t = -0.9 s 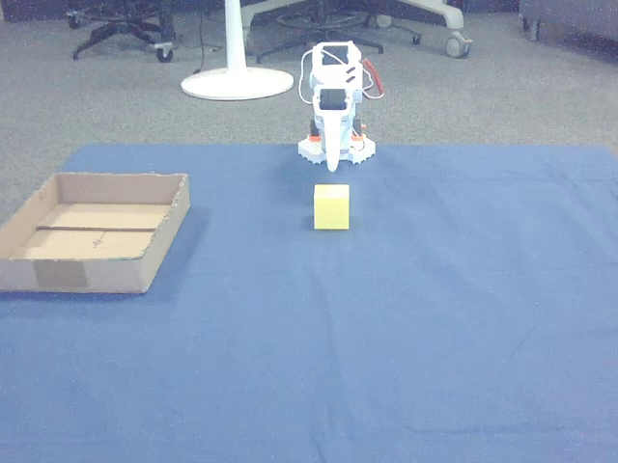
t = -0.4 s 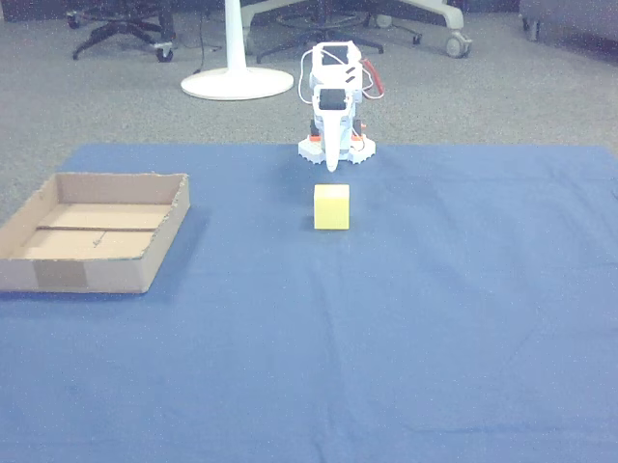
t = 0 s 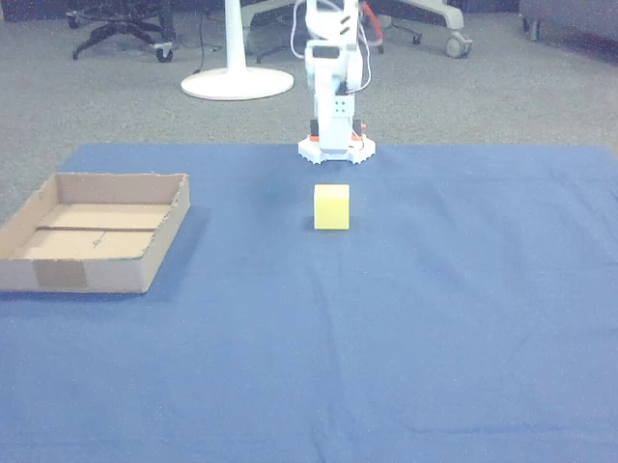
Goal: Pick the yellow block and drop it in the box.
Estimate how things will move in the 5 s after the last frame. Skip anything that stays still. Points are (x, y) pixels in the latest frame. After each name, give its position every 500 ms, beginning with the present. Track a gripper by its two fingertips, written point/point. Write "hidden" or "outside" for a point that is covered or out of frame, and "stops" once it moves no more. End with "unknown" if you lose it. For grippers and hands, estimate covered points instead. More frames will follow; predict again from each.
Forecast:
yellow block: (331, 206) (331, 206) (332, 205) (224, 160) (116, 115) (111, 173) (83, 220) (77, 230) stops
white robot gripper: (325, 143)/(325, 141) (322, 191)/(323, 183) (336, 214)/(335, 201) (218, 160)/(234, 160) (100, 105)/(132, 118) (97, 174)/(128, 171) (166, 152)/(188, 156) (276, 152)/(283, 152) (328, 164)/(328, 160) (333, 170)/(333, 165) (334, 170)/(334, 165)

